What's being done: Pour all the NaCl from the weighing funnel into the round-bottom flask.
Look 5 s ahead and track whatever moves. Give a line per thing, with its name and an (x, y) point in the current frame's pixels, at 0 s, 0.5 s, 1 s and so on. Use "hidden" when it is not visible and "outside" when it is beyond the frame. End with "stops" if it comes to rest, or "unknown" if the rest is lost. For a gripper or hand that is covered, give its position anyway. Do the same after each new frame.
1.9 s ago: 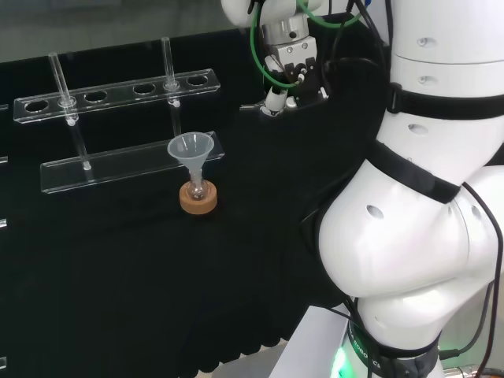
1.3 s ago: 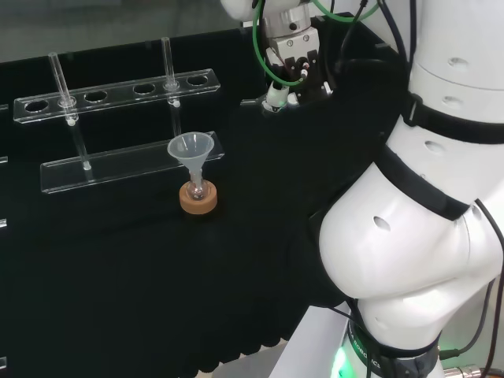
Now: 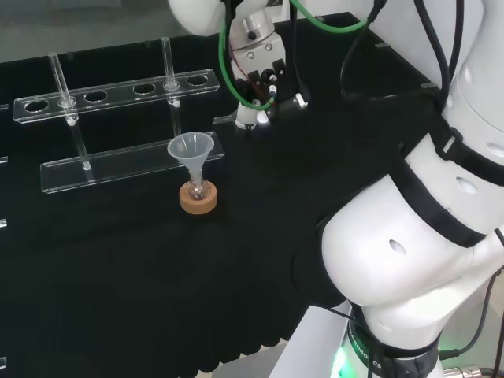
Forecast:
clear glass weighing funnel: (238, 118) (232, 124) (227, 128) (223, 129) (221, 129) (221, 128) (222, 128) (219, 129) (219, 129) (221, 127) (218, 129)
robot's hand: (254, 129) (248, 135) (246, 137) (243, 135) (241, 134) (242, 132) stops

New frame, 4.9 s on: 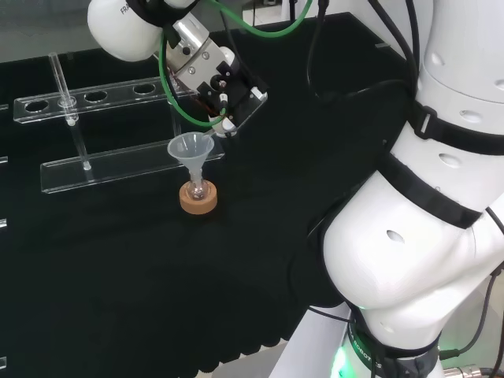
clear glass weighing funnel: (218, 129) (216, 130) (214, 131) (212, 132) (211, 132) (210, 132) stops
robot's hand: (240, 130) (239, 128) (237, 128) (235, 129) (234, 128) (234, 126) (234, 125) (233, 125) (232, 124) stops

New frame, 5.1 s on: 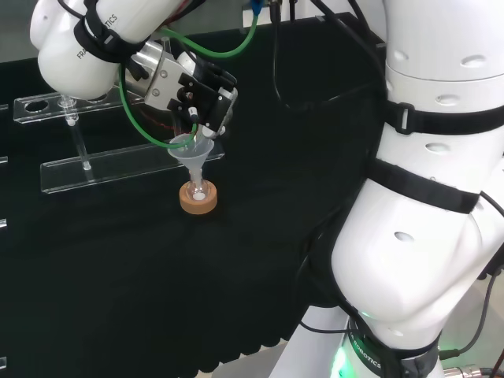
clear glass weighing funnel: (206, 134) (205, 134) (204, 135) (202, 135) (203, 135) (203, 135) (202, 135) (202, 133) (201, 132) (202, 128) (206, 120)

